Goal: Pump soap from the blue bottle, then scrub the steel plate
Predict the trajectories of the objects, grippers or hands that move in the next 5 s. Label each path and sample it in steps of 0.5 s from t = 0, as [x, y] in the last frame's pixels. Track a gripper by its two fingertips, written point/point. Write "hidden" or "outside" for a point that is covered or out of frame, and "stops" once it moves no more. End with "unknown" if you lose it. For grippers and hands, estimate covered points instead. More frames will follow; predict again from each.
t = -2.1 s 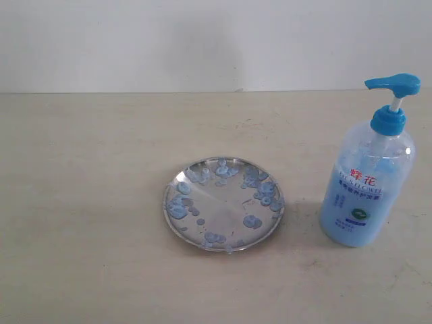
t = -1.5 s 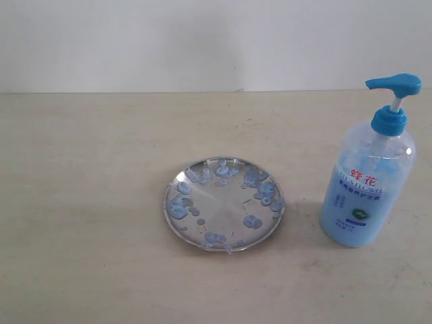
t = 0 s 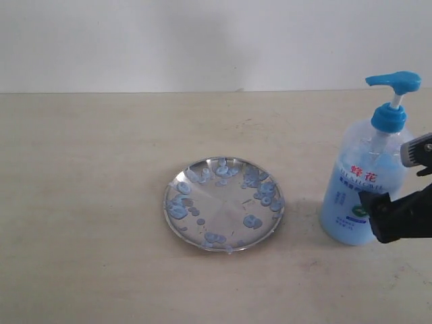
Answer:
blue soap pump bottle: [369, 169] [358, 159] [356, 157] [342, 154] [327, 152] [313, 139] [315, 137] [313, 135] stops
robot's left gripper: outside outside outside outside outside outside [141, 18]/[142, 19] [283, 19]/[286, 20] [305, 36]/[307, 38] [307, 46]/[309, 47] [319, 65]/[321, 66]
robot's right gripper: [369, 195]/outside [326, 178]/[394, 151] [309, 177]/[371, 154] [321, 163]/[372, 150] [295, 170]/[339, 146] [287, 160]/[327, 131] [290, 159]/[330, 130] [287, 159]/[325, 128] [287, 159]/[324, 128] stops

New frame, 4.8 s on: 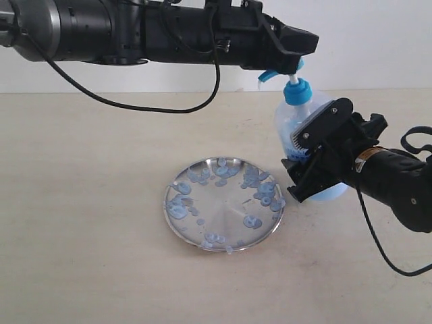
blue soap pump bottle: [311, 136] [313, 136] [322, 134] [320, 134] stops
robot's left gripper: [314, 59]/[316, 60] [332, 40]/[333, 42] outside outside outside outside outside outside [140, 146]/[142, 146] [228, 209]/[230, 209] [213, 194]/[215, 195]
robot's right gripper: [286, 160]/[323, 128] [287, 158]/[325, 129] [289, 149]/[333, 135] [288, 149]/[333, 136] [280, 98]/[341, 87] [414, 93]/[426, 92] outside outside outside outside outside

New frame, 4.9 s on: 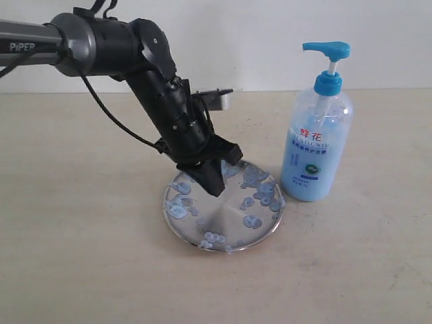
round steel plate: [223, 205] [223, 205] [223, 205] [223, 205] [223, 205] [221, 204] [215, 201] stops
robot's left gripper: [220, 189]/[222, 190] [259, 168]/[261, 168] [240, 169]/[242, 170] [237, 168]/[239, 170] [221, 181]/[222, 182] [186, 200]/[186, 201] [240, 101]/[242, 103] [45, 86]/[48, 88] [19, 239]/[22, 241] [17, 252]/[19, 252] outside

